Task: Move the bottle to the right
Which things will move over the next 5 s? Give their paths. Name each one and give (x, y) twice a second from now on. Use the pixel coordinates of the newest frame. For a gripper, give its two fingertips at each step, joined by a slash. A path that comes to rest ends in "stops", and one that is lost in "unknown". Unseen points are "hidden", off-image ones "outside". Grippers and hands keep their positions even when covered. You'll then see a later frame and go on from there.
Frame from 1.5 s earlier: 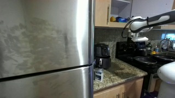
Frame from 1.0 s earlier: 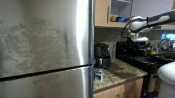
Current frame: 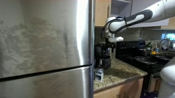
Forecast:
gripper: (112, 52)/(105, 54) (104, 47)/(98, 47) (102, 47)/(96, 47) (99, 47)/(93, 47) (98, 50)/(92, 50) (95, 50)/(89, 50) (95, 51)/(89, 51) (95, 53)/(89, 54) (94, 54)/(90, 54) stops

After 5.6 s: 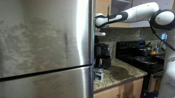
dark green glass bottle: (92, 62) (92, 62) (92, 62) (92, 62) (92, 62) (92, 62) (92, 62) (92, 61) (94, 58) (96, 55) (103, 50)
gripper: (94, 46)/(91, 46) (97, 47)/(92, 48) (97, 49)/(91, 49) (96, 51)/(90, 51) (96, 51)/(90, 51) (96, 52)/(90, 53) (95, 53)/(91, 53) (94, 53)/(91, 54) (94, 51)/(92, 52) (96, 45)/(94, 45) (105, 39)/(102, 39)

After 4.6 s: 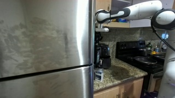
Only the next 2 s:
dark green glass bottle: (97, 54) (104, 49) (113, 46) (117, 48) (120, 51)
gripper: (98, 44)/(95, 44) (107, 38)/(104, 38) (116, 35)/(113, 35) (122, 37)/(120, 37) (123, 41)/(121, 41)

